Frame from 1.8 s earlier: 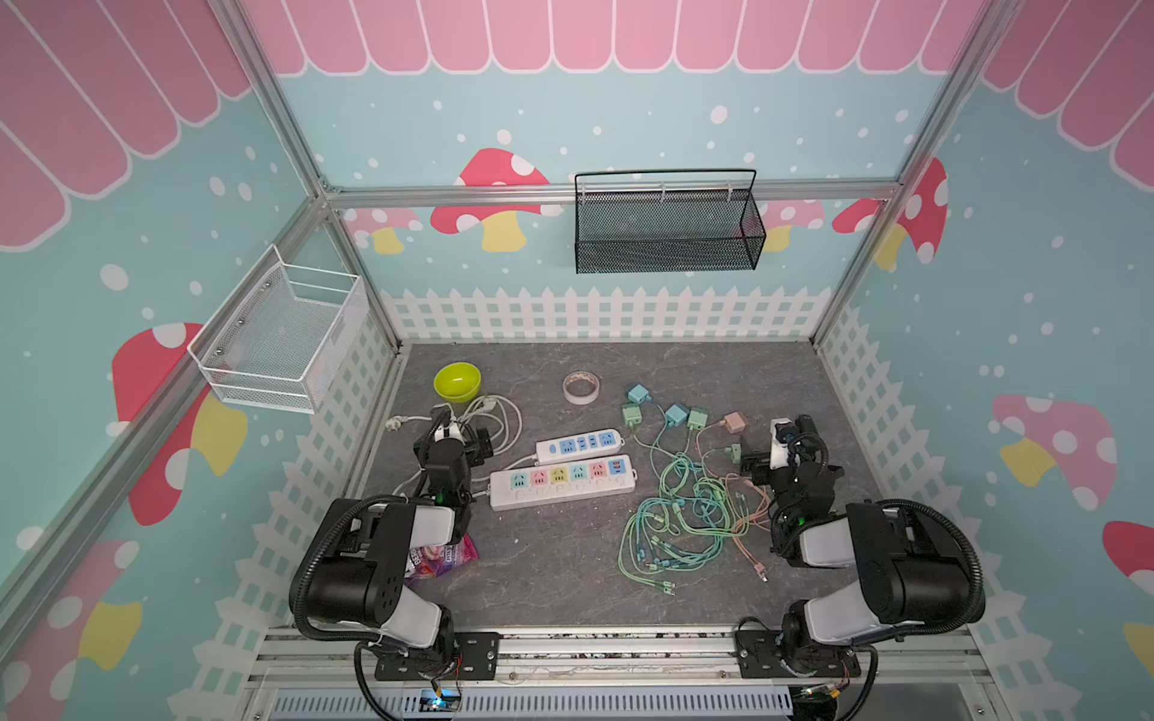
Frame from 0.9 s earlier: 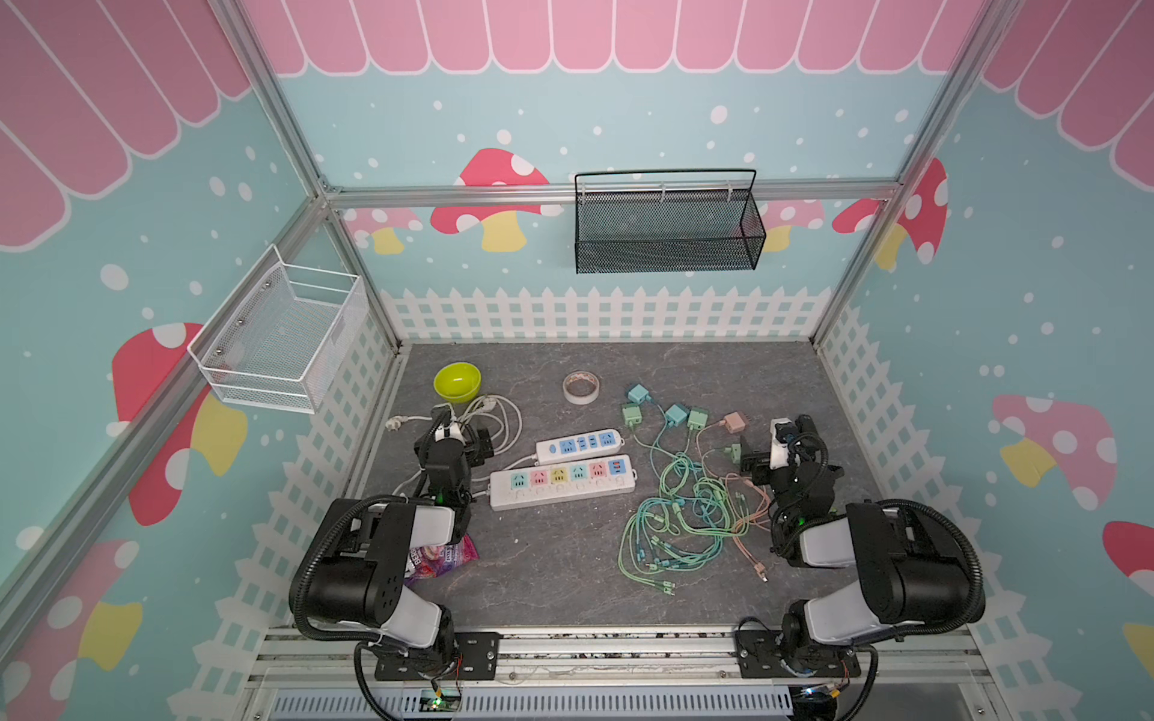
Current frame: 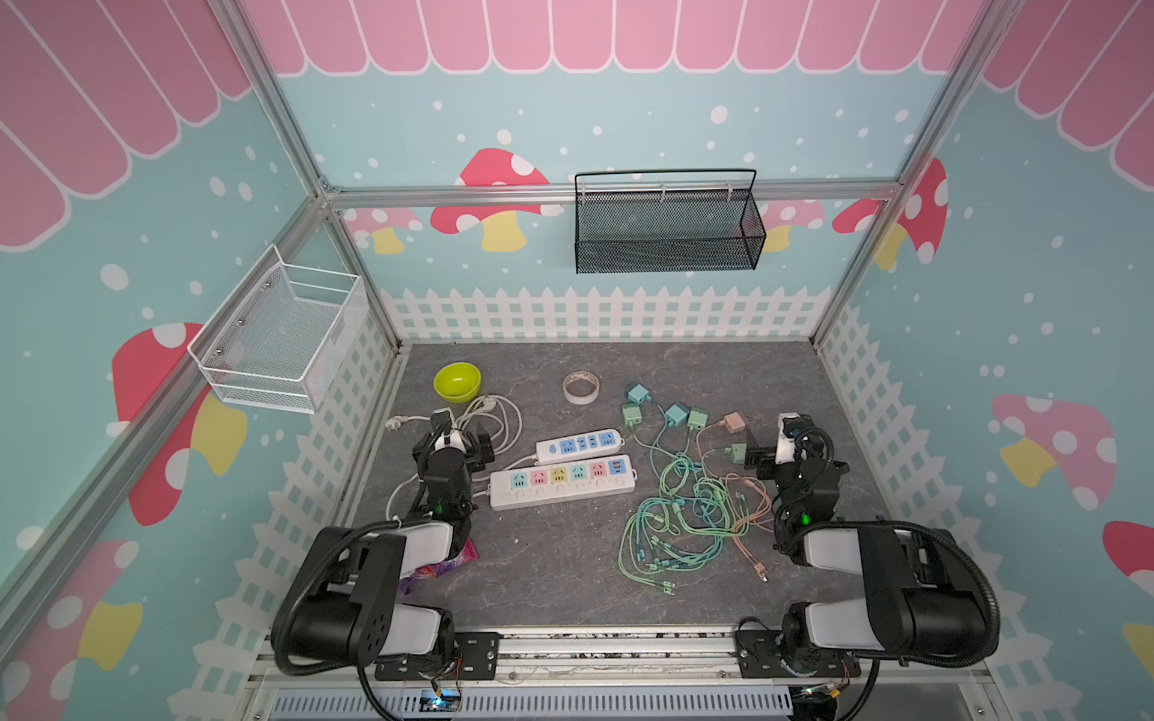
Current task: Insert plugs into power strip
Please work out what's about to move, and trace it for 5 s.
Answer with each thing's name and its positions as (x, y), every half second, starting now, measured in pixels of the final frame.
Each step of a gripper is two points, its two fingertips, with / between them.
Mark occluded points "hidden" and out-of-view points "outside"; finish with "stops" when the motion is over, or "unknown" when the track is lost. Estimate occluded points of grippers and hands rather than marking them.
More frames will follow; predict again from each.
light green plug: (631, 415) (631, 415) (631, 415) (631, 415) (631, 415) (631, 415) (631, 415) (630, 415) (620, 414) (604, 413) (596, 426)
robot's left gripper: (433, 432)/(479, 424) (436, 404)/(485, 393) (468, 431)/(511, 421) (477, 445)/(519, 437) (478, 451)/(520, 443) (477, 452)/(519, 443) (477, 452)/(519, 443) (481, 454)/(523, 445) (497, 445)/(537, 439) (533, 439)/(565, 437) (554, 438)/(578, 436)
robot's right gripper: (749, 430)/(796, 428) (738, 397)/(781, 393) (673, 385)/(705, 375) (630, 405)/(657, 396) (622, 417)/(646, 410) (621, 418)/(643, 413) (623, 419)/(641, 415) (623, 422)/(637, 417) (615, 409)/(629, 401) (599, 426)/(610, 412) (591, 447)/(599, 429)

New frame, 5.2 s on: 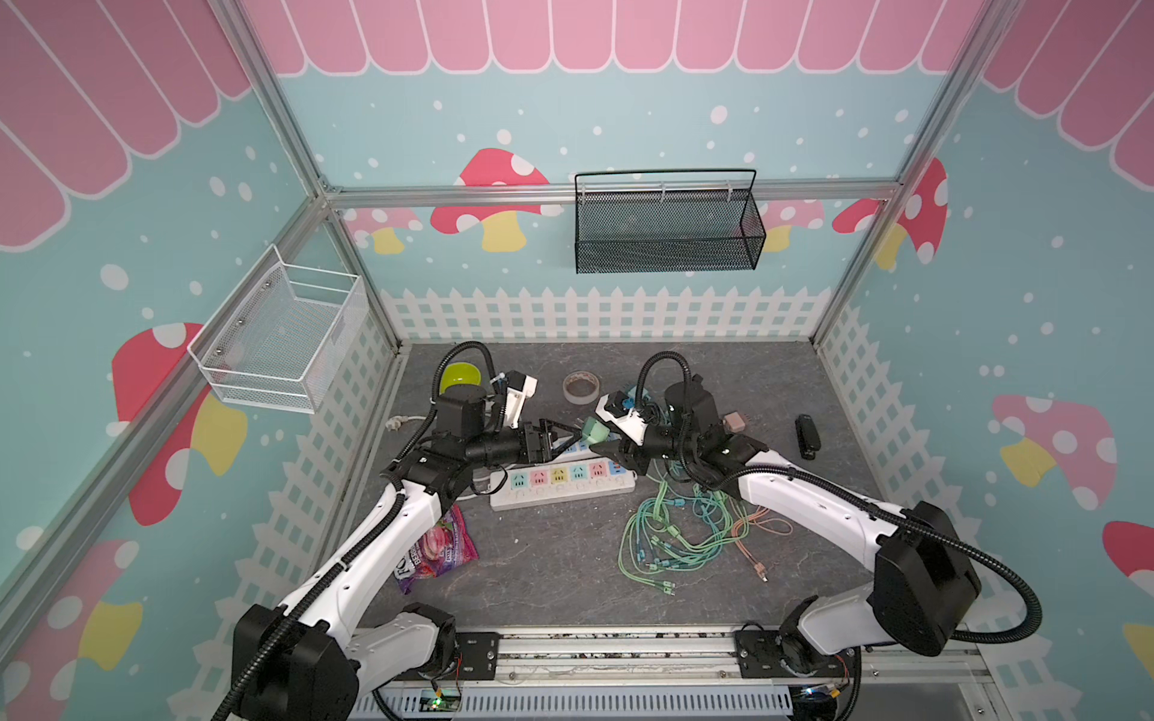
robot's left gripper: (558, 436)/(579, 435) (573, 434)/(588, 434) (583, 437)/(592, 436) (586, 437)/(591, 436) (584, 421)/(589, 421) (585, 408)/(588, 409) (581, 416)/(583, 419) stops
robot's right gripper: (591, 446)/(598, 428) (589, 450)/(595, 430) (589, 452)/(595, 430) (596, 457)/(606, 429) (611, 467)/(626, 429) (604, 480)/(614, 451) (602, 453)/(608, 430) (596, 437)/(597, 418) (593, 431)/(592, 418) (590, 425)/(589, 414) (588, 423)/(587, 416)

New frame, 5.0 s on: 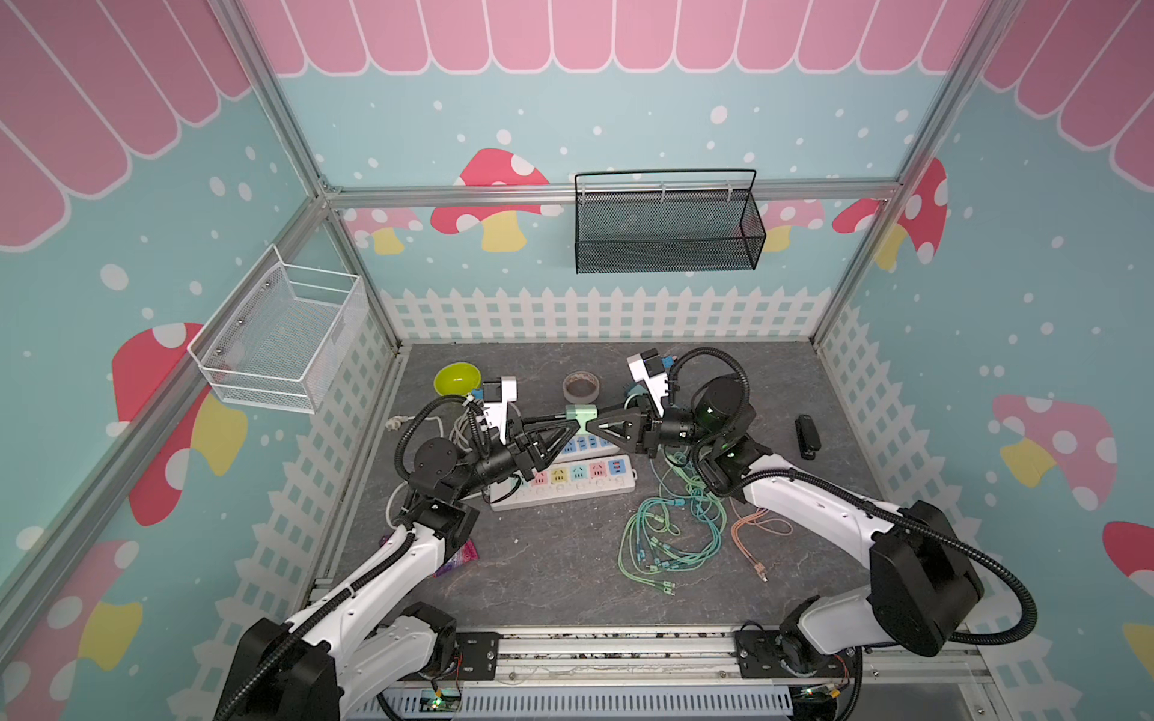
light green plug: (584, 416) (573, 384) (550, 348) (542, 350) (552, 394) (562, 402) (564, 410) (568, 422) (569, 431) stops
light green cable: (658, 465) (631, 438) (619, 393) (606, 384) (592, 413) (598, 414) (603, 413) (607, 416) stops
robot's left gripper: (575, 419)/(578, 425) (542, 424)/(559, 430) (519, 449)/(543, 448) (513, 463)/(537, 459) (510, 469)/(533, 461) (513, 463)/(530, 455) (528, 456)/(541, 450) (537, 450)/(546, 445) stops
robot's right gripper: (587, 423)/(587, 416) (579, 387)/(583, 379) (551, 325)/(557, 317) (536, 344)/(541, 337) (554, 400)/(559, 393) (566, 410)/(570, 401) (566, 417)/(568, 407) (573, 432)/(574, 422) (575, 443)/(575, 433) stops

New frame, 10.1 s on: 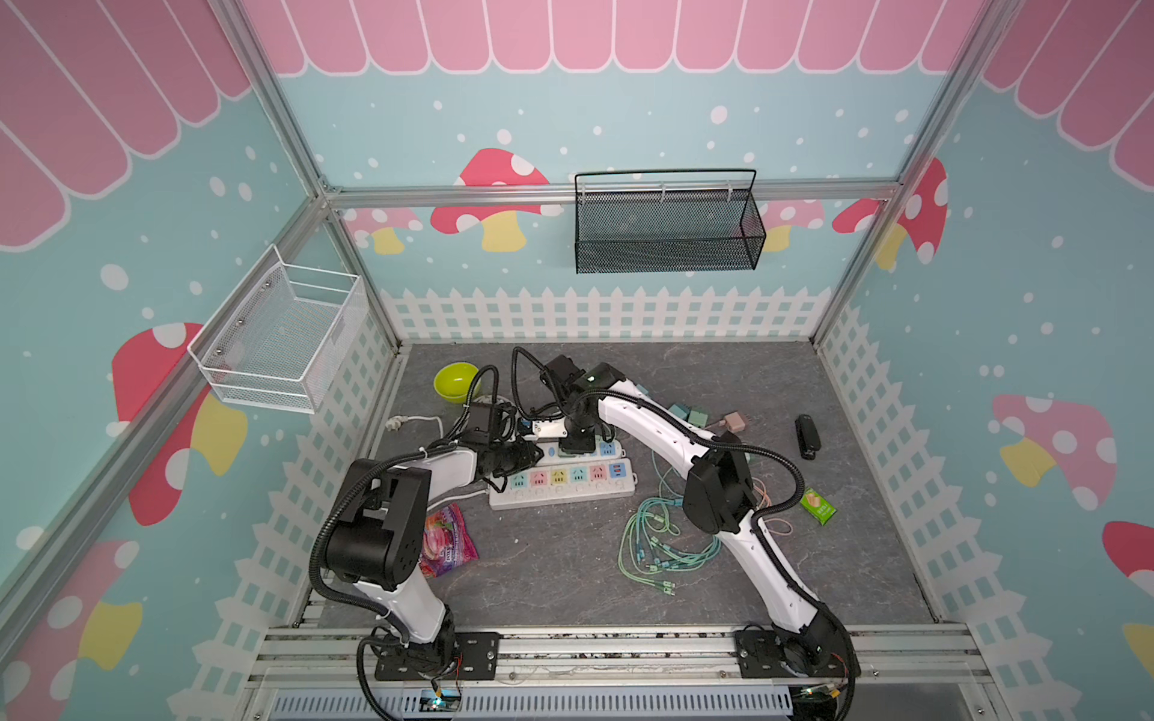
robot's left gripper: (536, 457)/(542, 454) (535, 455)/(541, 453) (533, 460)/(539, 457) (524, 454)/(532, 451) (518, 453)/(528, 449) (517, 451)/(527, 447) (516, 452)/(527, 448) (517, 451)/(528, 447) (512, 447)/(524, 443) (506, 443)/(520, 438) (504, 443)/(519, 438)
robot's right gripper: (569, 452)/(569, 441) (568, 453)/(568, 442) (567, 452)/(567, 442) (567, 451)/(567, 441) (571, 461)/(574, 439) (576, 464)/(580, 437) (578, 476)/(579, 448) (580, 483)/(574, 460) (609, 437)/(616, 419) (622, 410)/(635, 404) (608, 415)/(620, 409)

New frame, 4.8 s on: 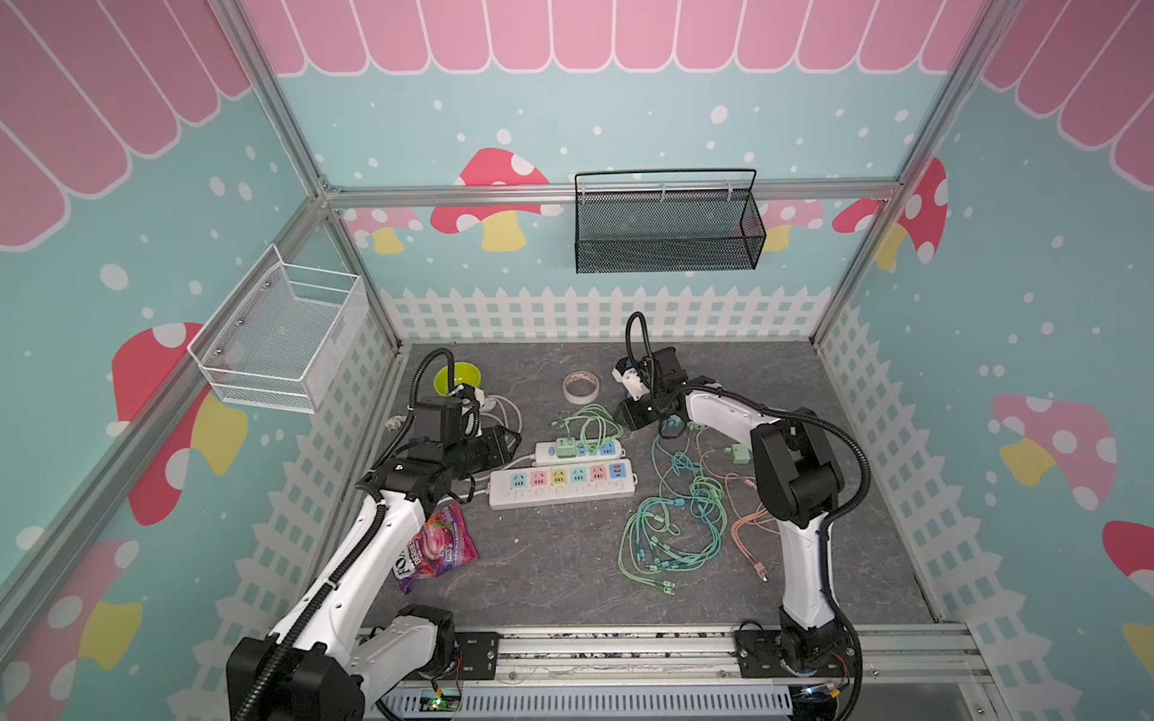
light green cable: (590, 425) (590, 425) (581, 427) (569, 412) (550, 406) (548, 416) (559, 424) stops
robot's right gripper: (614, 419)/(627, 413) (607, 422)/(618, 416) (601, 426)/(602, 425) (585, 404)/(586, 403) (550, 361)/(551, 360) (542, 402)/(549, 393) (575, 373)/(593, 354) (625, 391)/(646, 374) (629, 396)/(649, 381) (629, 399)/(645, 388) (631, 403)/(641, 396)

